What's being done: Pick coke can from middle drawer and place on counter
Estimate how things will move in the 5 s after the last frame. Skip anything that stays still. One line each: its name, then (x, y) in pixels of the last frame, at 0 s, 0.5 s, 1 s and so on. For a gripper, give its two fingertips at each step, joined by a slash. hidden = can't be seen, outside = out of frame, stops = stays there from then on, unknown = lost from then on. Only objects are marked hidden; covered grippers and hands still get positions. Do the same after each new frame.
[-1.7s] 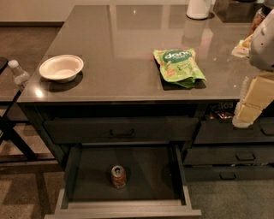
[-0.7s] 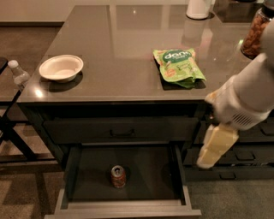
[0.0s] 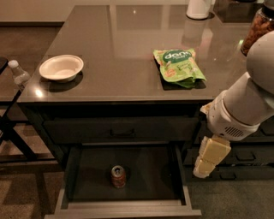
robot gripper with yellow fingers: (199, 175)/(202, 110) (188, 185)/(192, 125) (180, 189)/(185, 134) (174, 192)/(181, 141) (167, 196)/(179, 149) (161, 200)/(175, 157) (158, 203)/(170, 162) (155, 207)/(164, 168) (152, 210)/(161, 172) (141, 203)/(153, 168) (134, 198)/(148, 164)

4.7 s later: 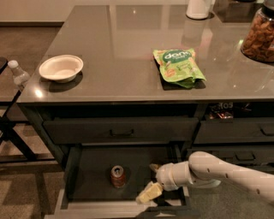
robot gripper with yellow fingers: (138, 201)/(151, 166) (133, 197)/(146, 162) (128, 193)/(141, 159) (124, 191)/(138, 157) (122, 193)/(136, 157) (116, 190)/(129, 155) (113, 189)/(125, 154) (111, 190)/(123, 156) (109, 191)/(122, 156) (108, 183)/(116, 161) (109, 178)/(114, 163)

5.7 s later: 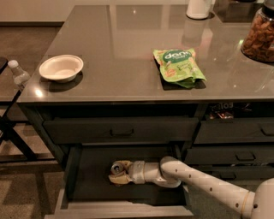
red coke can: (119, 175) (115, 170) (111, 165) (112, 165) (114, 163) (115, 158) (113, 151) (110, 144) (108, 136) (105, 129) (103, 123)
robot gripper with yellow fingers: (110, 177)/(114, 163) (105, 172)/(110, 158) (101, 168)/(107, 153) (101, 168)/(107, 152) (103, 165)/(110, 149) (103, 160)/(111, 144) (99, 153)/(109, 136) (95, 147)/(105, 129) (91, 139)/(103, 119) (88, 132)/(100, 111) (84, 127)/(98, 105)

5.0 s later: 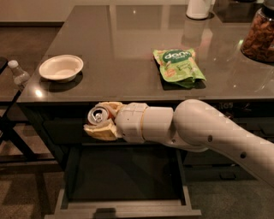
red coke can: (103, 123) (104, 109) (108, 94) (108, 69) (108, 59) (112, 47) (113, 47) (112, 54) (112, 61) (113, 60) (114, 60)
robot gripper with yellow fingers: (84, 127)/(98, 105) (86, 112)/(99, 90) (89, 98)/(104, 75) (89, 71)/(105, 49) (89, 59)/(105, 39) (94, 44)/(111, 27) (95, 44)/(111, 27) (95, 50)/(111, 34) (95, 56)/(111, 42) (97, 55)/(113, 42) (99, 54)/(114, 42)

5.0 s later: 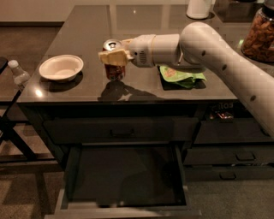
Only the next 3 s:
red coke can: (114, 60) (112, 62) (112, 65) (111, 67) (110, 69) stops
robot gripper with yellow fingers: (99, 54)/(114, 42) (97, 58)/(111, 45) (96, 61)/(111, 48) (96, 62)/(110, 50) (95, 64)/(110, 52) (94, 65)/(110, 52) (93, 66)/(110, 51)

